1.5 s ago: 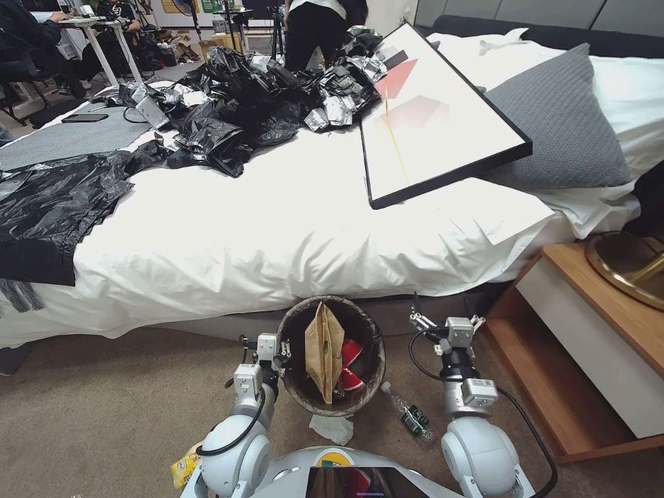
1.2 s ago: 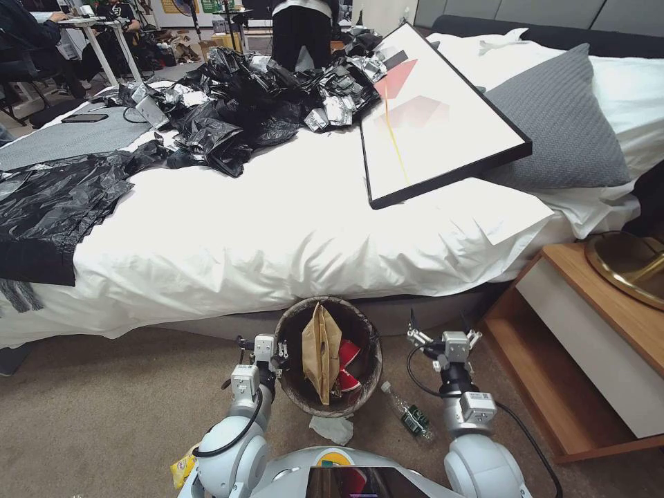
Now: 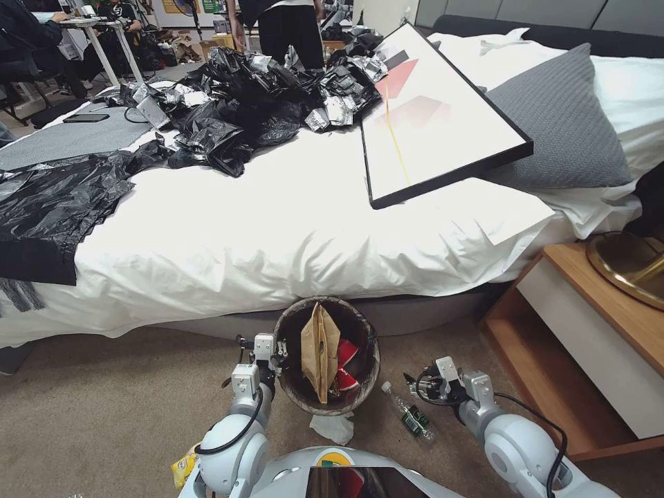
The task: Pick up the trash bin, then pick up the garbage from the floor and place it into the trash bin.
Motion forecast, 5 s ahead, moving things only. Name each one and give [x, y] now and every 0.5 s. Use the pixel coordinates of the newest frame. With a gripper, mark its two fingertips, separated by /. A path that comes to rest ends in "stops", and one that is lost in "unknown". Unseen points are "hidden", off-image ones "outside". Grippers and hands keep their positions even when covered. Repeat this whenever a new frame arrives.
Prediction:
clear plastic bottle with green label: [410, 414] [410, 414] [410, 414] [410, 414] [410, 411] [410, 402] [410, 384] [411, 366] [398, 326] [371, 296] [340, 319]
robot's left gripper: [284, 327]/[285, 327] [286, 328]/[287, 328] [287, 329]/[289, 329] [288, 328]/[289, 328] [289, 328]/[290, 329] [290, 328]/[291, 328] [290, 328]/[291, 328] [291, 328]/[292, 328] [292, 328]/[293, 328] [293, 330]/[294, 330] [298, 331]/[299, 331]
robot's right gripper: [438, 365]/[405, 375] [435, 377]/[404, 388] [427, 387]/[398, 399] [423, 398]/[395, 412] [421, 407]/[393, 421] [415, 411]/[399, 419] [415, 413]/[405, 417] [420, 400]/[411, 403] [410, 347]/[400, 349] [382, 286]/[370, 291] [336, 309]/[325, 317]

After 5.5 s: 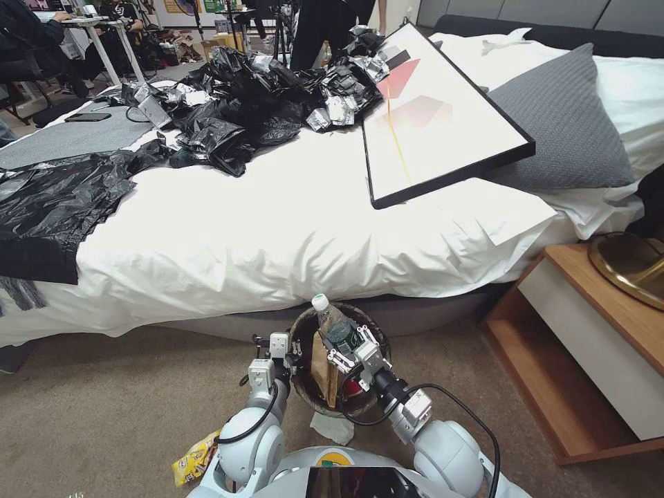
round brown trash bin: [339, 360] [339, 361] [341, 366] [342, 370] [343, 372] [333, 368] [323, 365] [319, 365] [319, 364] stops
clear plastic bottle with green label: [338, 329] [347, 360] [352, 368] [356, 373] [356, 372] [347, 368] [337, 366] [333, 366] [331, 365] stops
yellow snack wrapper: [195, 462] [195, 462] [195, 462] [195, 462] [195, 462] [195, 462] [195, 462] [198, 454] [208, 417] [216, 388] [220, 373]
robot's left gripper: [299, 329]/[300, 329] [299, 330]/[300, 330] [299, 338]/[300, 338] [304, 351]/[305, 351] [305, 353]/[305, 353] [291, 346]/[291, 346] [282, 345]/[282, 345] [280, 345]/[280, 345] [278, 343]/[279, 343] stops
robot's right gripper: [339, 317]/[319, 334] [348, 314]/[313, 343] [349, 311]/[314, 340] [355, 288]/[316, 316] [380, 262]/[335, 282] [463, 273]/[413, 275] [457, 311]/[411, 309] [446, 320]/[401, 319] [446, 318]/[401, 318] [444, 315]/[399, 314] [444, 305]/[399, 305]

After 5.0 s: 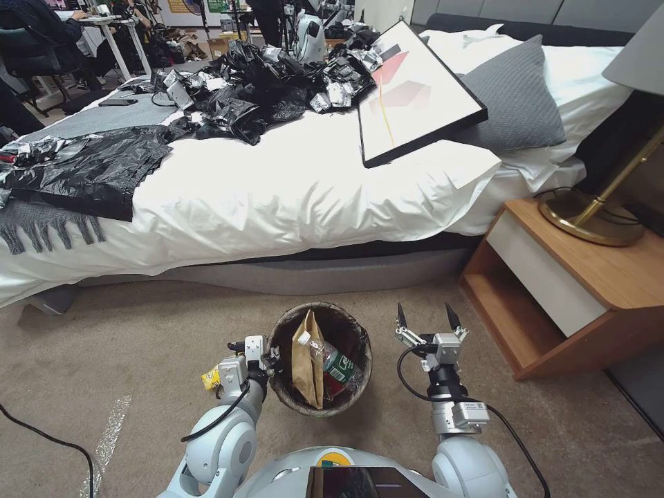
round brown trash bin: [320, 359] [312, 350] [308, 344] [309, 342] [309, 340] [310, 337] stops
clear plastic bottle with green label: [331, 360] [324, 351] [320, 345] [322, 343] [322, 341] [322, 339] [321, 336] [319, 336] [317, 349] stops
white tissue: hidden hidden hidden [349, 359] [363, 362] [388, 368] [397, 370] stops
robot's left gripper: [280, 339]/[280, 339] [277, 335]/[277, 335] [267, 327]/[267, 327] [269, 323]/[269, 323] [270, 323]/[270, 323] [270, 320]/[270, 320] [270, 317]/[270, 317] stops
robot's right gripper: [444, 305]/[399, 305] [445, 299]/[400, 300] [437, 291]/[393, 295] [431, 292]/[388, 297] [432, 292]/[389, 296] [432, 292]/[390, 296] [434, 292]/[391, 296] [435, 293]/[392, 298] [414, 323]/[379, 325] [416, 348]/[385, 352] [410, 358]/[380, 363]

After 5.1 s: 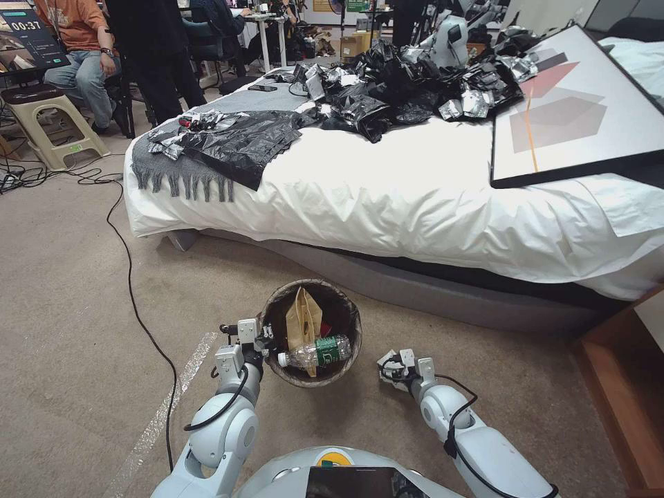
round brown trash bin: [310, 333] [310, 332] [310, 331] [310, 331] [313, 333] [317, 335] [321, 337] stops
clear plastic bottle with green label: [316, 353] [316, 352] [316, 350] [316, 350] [319, 352] [322, 355] [326, 357] stops
white tissue: [397, 370] [395, 367] [394, 364] [397, 363] [380, 338] [358, 306] [336, 274] [331, 285] [330, 292] [328, 296] [329, 306]
robot's left gripper: [271, 315]/[271, 315] [271, 314]/[271, 314] [271, 313]/[271, 313] [271, 313]/[271, 313] [271, 314]/[271, 314] [274, 317]/[275, 317] [280, 319]/[280, 319] stops
robot's right gripper: [408, 360]/[379, 364] [402, 369]/[383, 372] [397, 371]/[395, 371] [397, 370]/[397, 370] [401, 356]/[401, 356] [380, 281]/[380, 281] [338, 278]/[338, 278] [332, 290]/[332, 290] [331, 296]/[331, 296] [331, 300]/[329, 301] [340, 294]/[319, 308]

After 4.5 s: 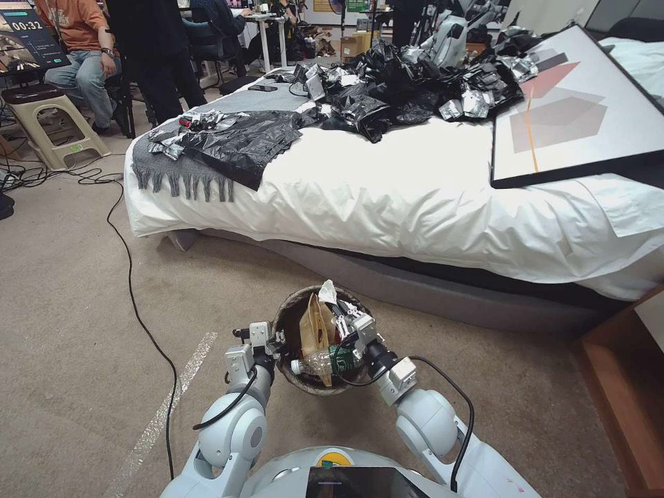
white tissue: [328, 296] [329, 306] [331, 315] [330, 316] [328, 315] [328, 313] stops
yellow snack wrapper: hidden hidden hidden hidden hidden hidden hidden hidden [361, 343] [388, 350] [418, 361]
robot's right gripper: [331, 300]/[329, 301] [340, 294]/[319, 308] [348, 292]/[314, 314] [355, 279]/[318, 300] [427, 261]/[382, 264] [437, 271]/[394, 271] [433, 272]/[390, 273] stops

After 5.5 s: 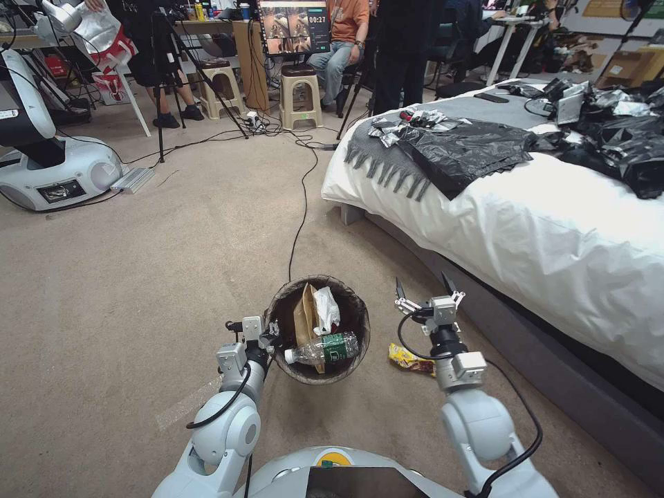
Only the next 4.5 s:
robot's right gripper: [433, 274]/[389, 276] [445, 290]/[412, 307] [435, 314]/[415, 337] [423, 324]/[407, 348] [419, 336]/[406, 361] [414, 342]/[402, 367] [406, 347]/[393, 370] [406, 353]/[396, 368] [407, 351]/[397, 366] [417, 346]/[410, 354]

